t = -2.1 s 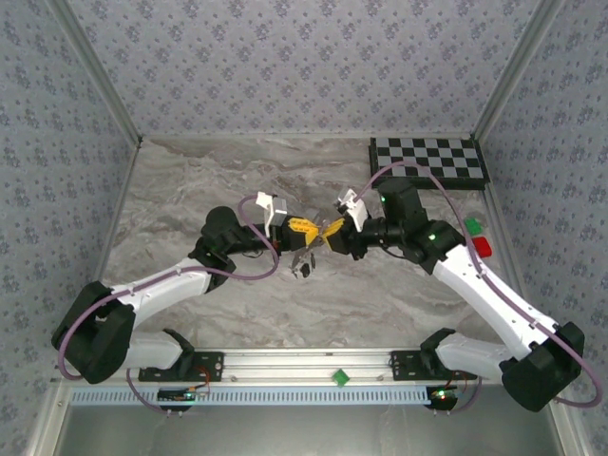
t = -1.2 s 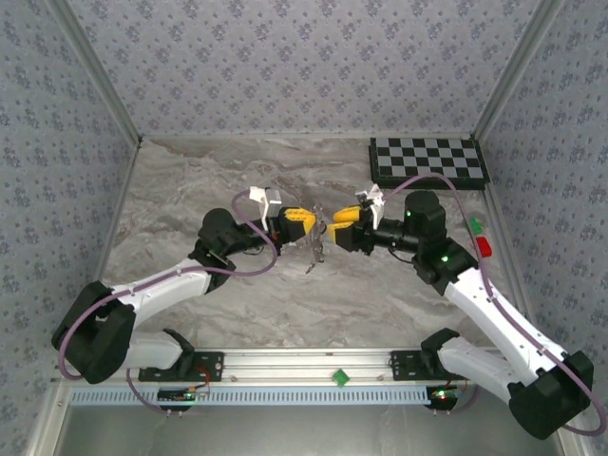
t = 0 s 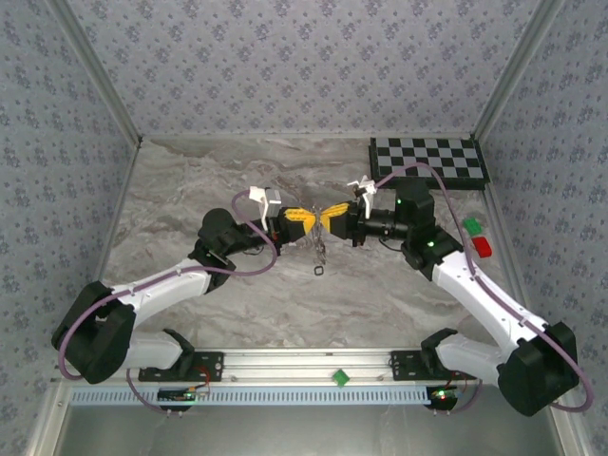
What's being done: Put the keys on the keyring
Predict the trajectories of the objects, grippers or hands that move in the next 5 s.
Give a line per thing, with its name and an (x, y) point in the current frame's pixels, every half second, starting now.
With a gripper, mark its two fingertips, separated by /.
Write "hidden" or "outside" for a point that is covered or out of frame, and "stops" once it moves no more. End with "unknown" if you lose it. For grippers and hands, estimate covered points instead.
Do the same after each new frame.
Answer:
metal keyring with keys and black tag: (318, 238) (318, 237) (318, 238) (319, 239) (319, 241) (320, 242) (317, 243) (318, 245) (319, 248) (317, 256) (315, 256)
robot's left gripper: (314, 216)/(314, 216) (314, 216)/(314, 216) (314, 215)/(314, 215) (315, 216)/(315, 216) (316, 218)/(316, 218) (316, 218)/(316, 218) (316, 218)/(316, 218) (317, 219)/(319, 223) (314, 223)/(316, 230) (313, 225)/(314, 232) (314, 229)/(315, 235)
robot's right gripper: (321, 218)/(322, 216) (320, 219)/(321, 217) (319, 221)/(321, 217) (320, 220)/(322, 215) (318, 220)/(320, 217) (320, 220)/(320, 220) (322, 222)/(322, 221) (323, 225)/(323, 225) (323, 228)/(323, 228) (319, 234)/(319, 234) (319, 235)/(319, 235)

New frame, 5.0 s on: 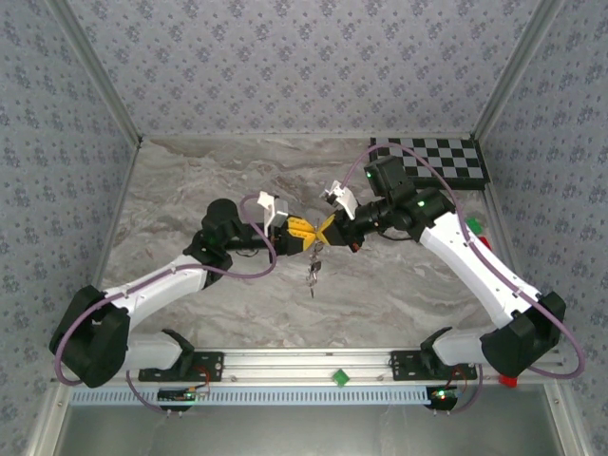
metal keyring with keys and black tag: (315, 256) (316, 258) (319, 247) (319, 241) (316, 238) (312, 240) (322, 238) (317, 239) stops
robot's left gripper: (314, 229)/(315, 235) (317, 235)/(317, 237) (318, 232)/(318, 232) (313, 217)/(313, 217) (313, 214)/(313, 214) (314, 215)/(314, 215) (314, 214)/(314, 214) (315, 216)/(315, 216) stops
robot's right gripper: (319, 235)/(319, 235) (320, 238)/(320, 238) (325, 235)/(328, 230) (331, 227)/(335, 221) (319, 227)/(322, 222) (316, 229)/(318, 225) (325, 224)/(326, 222) (320, 227)/(320, 227) (318, 231)/(318, 231) (323, 233)/(325, 229) (325, 228)/(326, 226)

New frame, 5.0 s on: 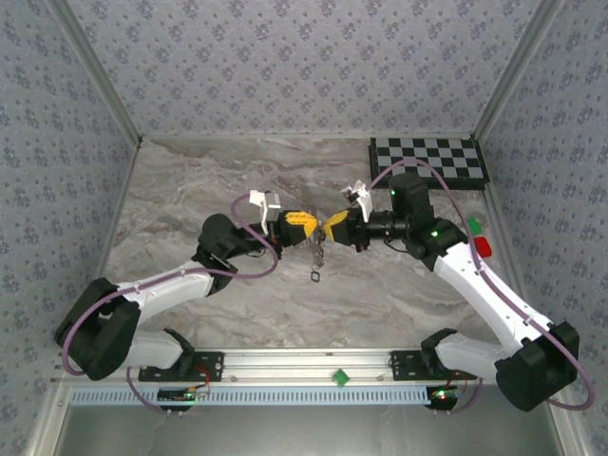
robot's right gripper: (325, 228)/(326, 226) (322, 229)/(322, 229) (322, 233)/(324, 228) (335, 223)/(339, 218) (327, 227)/(327, 227) (323, 231)/(326, 226) (323, 229)/(329, 220) (327, 212)/(334, 204) (332, 219)/(338, 212) (322, 223)/(324, 219) (321, 226)/(323, 222)

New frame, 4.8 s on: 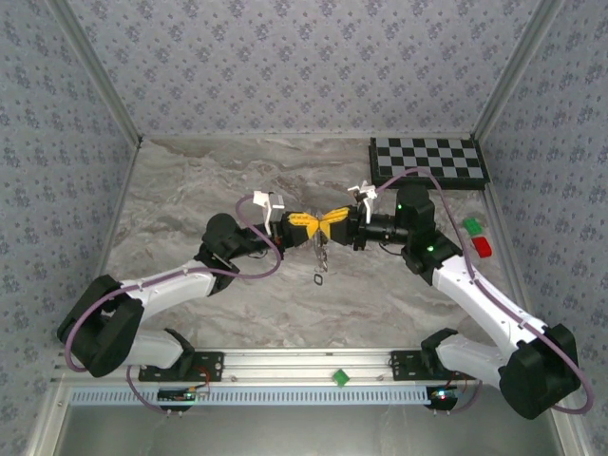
robot's left gripper: (318, 220)/(318, 220) (317, 219)/(317, 219) (316, 217)/(318, 221) (311, 215)/(314, 221) (309, 220)/(311, 229) (309, 223)/(310, 231) (312, 225)/(314, 231) (314, 232)/(314, 232) (314, 226)/(314, 226) (310, 211)/(310, 211) (311, 210)/(311, 210)
robot's right gripper: (321, 224)/(323, 220) (321, 227)/(323, 224) (323, 226)/(323, 226) (326, 223)/(326, 223) (320, 227)/(320, 227) (322, 231)/(322, 231) (320, 234)/(320, 234) (319, 234)/(319, 234) (324, 233)/(327, 227) (329, 224)/(336, 216) (324, 215)/(330, 206)

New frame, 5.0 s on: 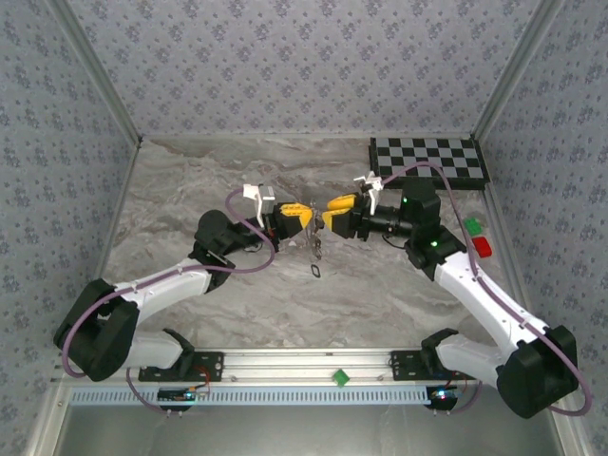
robot's right gripper: (324, 215)/(329, 206) (322, 218)/(323, 216) (320, 223)/(320, 223) (317, 232)/(317, 232) (317, 232)/(317, 232) (323, 224)/(323, 224) (323, 229)/(324, 226) (324, 231)/(328, 223) (318, 234)/(322, 227) (319, 230)/(319, 230) (322, 228)/(322, 228)

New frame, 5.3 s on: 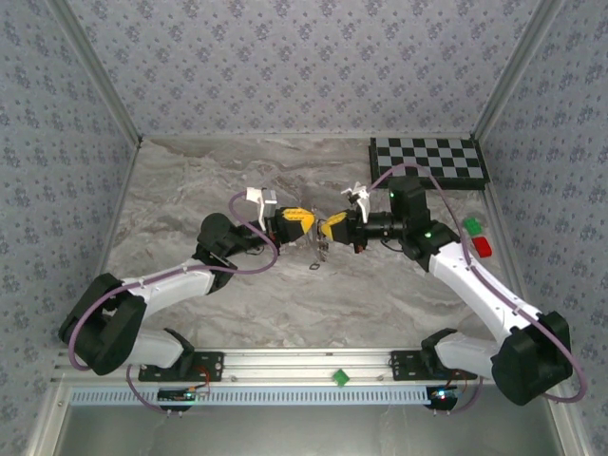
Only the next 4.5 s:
metal keyring with keys and black tag: (318, 238) (314, 241) (313, 241) (314, 241) (314, 240) (312, 240) (314, 240) (316, 240) (317, 246) (317, 253)
robot's left gripper: (313, 215)/(313, 215) (313, 216)/(313, 216) (313, 215)/(313, 215) (313, 214)/(313, 215) (313, 214)/(313, 214) (312, 213)/(312, 213) (312, 212)/(313, 214) (304, 207)/(307, 214) (304, 214)/(307, 221) (306, 219)/(308, 227)
robot's right gripper: (323, 227)/(323, 227) (318, 232)/(318, 232) (319, 237)/(319, 235) (331, 227)/(334, 220) (319, 218)/(321, 213) (315, 219)/(315, 219) (318, 220)/(318, 220) (323, 216)/(323, 216) (315, 228)/(315, 228) (316, 232)/(316, 232)

